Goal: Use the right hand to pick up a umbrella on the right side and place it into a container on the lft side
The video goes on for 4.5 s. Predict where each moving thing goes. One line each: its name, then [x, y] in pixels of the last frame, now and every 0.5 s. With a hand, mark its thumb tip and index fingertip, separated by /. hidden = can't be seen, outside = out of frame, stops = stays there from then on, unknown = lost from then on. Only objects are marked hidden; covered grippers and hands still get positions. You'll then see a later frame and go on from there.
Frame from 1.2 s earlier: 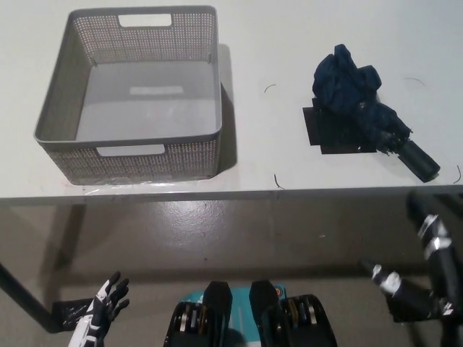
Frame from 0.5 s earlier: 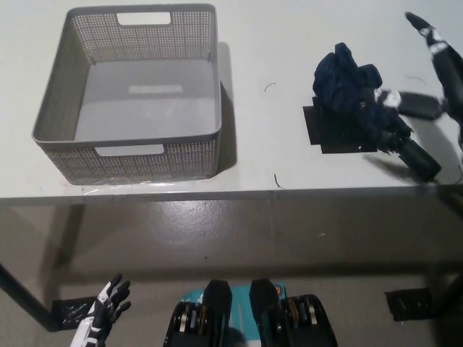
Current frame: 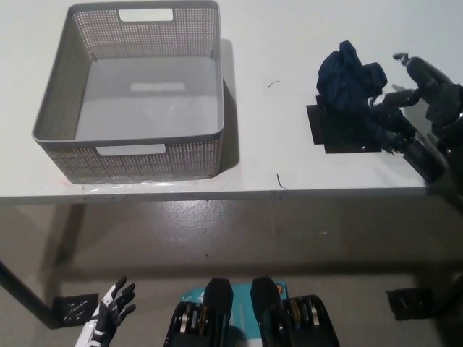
navy folded umbrella: [369, 111] [354, 115] [349, 115] [359, 98] [333, 54] [229, 16] [105, 21] [121, 69] [138, 100] [140, 100]
left robot hand: [124, 278]/[134, 285] [137, 284]/[146, 292] [143, 273]/[151, 280] [141, 272]/[150, 279] [142, 275]/[150, 282] [145, 279]/[153, 286] [154, 282]/[162, 290] [165, 281]/[172, 289] [169, 281]/[176, 289] [170, 283]/[176, 291]
right robot hand: [371, 106]/[394, 56] [354, 139]/[376, 107] [345, 135]/[366, 108] [356, 121]/[377, 98] [325, 81]/[348, 50] [220, 41]/[244, 2] [109, 52]/[128, 7] [126, 89]/[135, 34] [132, 67]/[157, 12] [208, 83]/[242, 21]

